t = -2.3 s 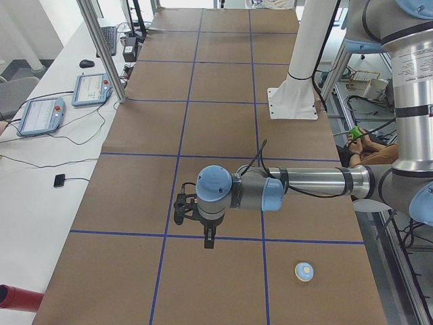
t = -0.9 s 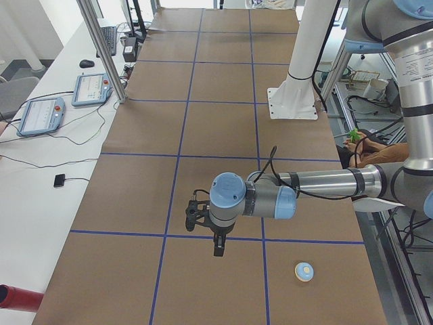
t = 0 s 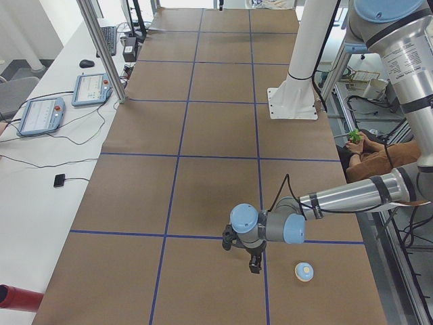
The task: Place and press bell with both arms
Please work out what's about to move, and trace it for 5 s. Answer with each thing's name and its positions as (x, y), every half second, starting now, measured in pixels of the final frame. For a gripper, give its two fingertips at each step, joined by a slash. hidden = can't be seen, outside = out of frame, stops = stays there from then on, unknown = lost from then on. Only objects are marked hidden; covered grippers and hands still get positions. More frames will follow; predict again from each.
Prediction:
robot's left gripper: (259, 268)/(262, 245) (286, 278)/(288, 254) (296, 282)/(296, 257) (299, 283)/(299, 258) (293, 283)/(295, 259) (293, 282)/(296, 259) (297, 283)/(300, 260) (299, 284)/(302, 260) stops

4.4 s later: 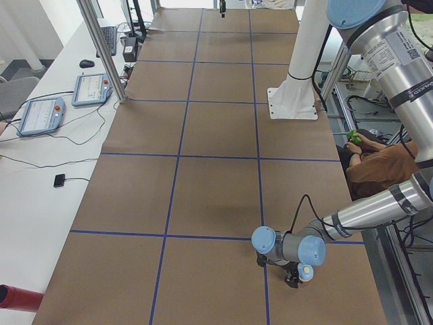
small blue bell: (304, 272) (304, 272) (304, 272) (303, 263) (300, 247) (297, 231) (277, 199) (251, 159) (226, 117) (218, 103) (218, 102)
robot's left gripper: (300, 282)/(303, 258) (302, 283)/(304, 260) (303, 283)/(305, 261) (303, 280)/(305, 263) (303, 271)/(305, 255) (297, 243)/(299, 227) (268, 198)/(270, 184) (233, 153)/(235, 141) (218, 118)/(219, 109) (217, 103)/(216, 95) (219, 101)/(219, 94)

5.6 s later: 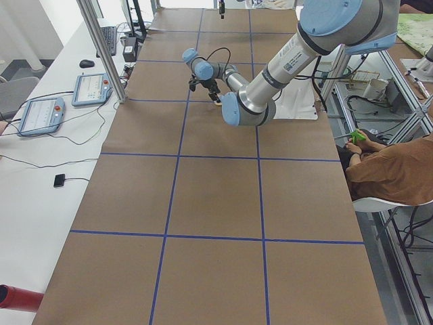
robot's left gripper: (220, 103)/(220, 95) (214, 100)/(214, 89) (206, 99)/(205, 87) (206, 116)/(207, 101) (204, 145)/(208, 129) (205, 163)/(209, 147) (206, 169)/(211, 152) (206, 170)/(211, 154) (206, 170)/(211, 154) (206, 171)/(212, 155) (206, 184)/(214, 166)
robot's right gripper: (222, 20)/(221, 15) (220, 20)/(218, 15) (212, 25)/(211, 21) (208, 47)/(209, 42) (217, 74)/(218, 72) (217, 88)/(217, 88) (219, 95)/(219, 95) (218, 98)/(218, 98) (218, 96)/(218, 96) (214, 74)/(214, 74) (212, 44)/(212, 44)

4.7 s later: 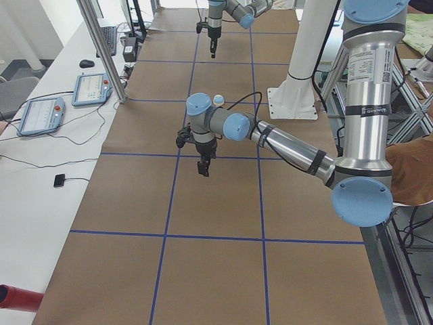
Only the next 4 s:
robot's left gripper: (207, 175)/(213, 158) (206, 192)/(214, 173) (206, 221)/(215, 199) (211, 236)/(219, 212) (215, 240)/(220, 215) (218, 240)/(221, 214) (213, 241)/(216, 216) (213, 243)/(216, 217) (213, 245)/(218, 220)
robot's right gripper: (214, 63)/(214, 63) (212, 32)/(212, 32) (214, 13)/(214, 12) (220, 10)/(219, 6) (221, 8)/(220, 2) stops

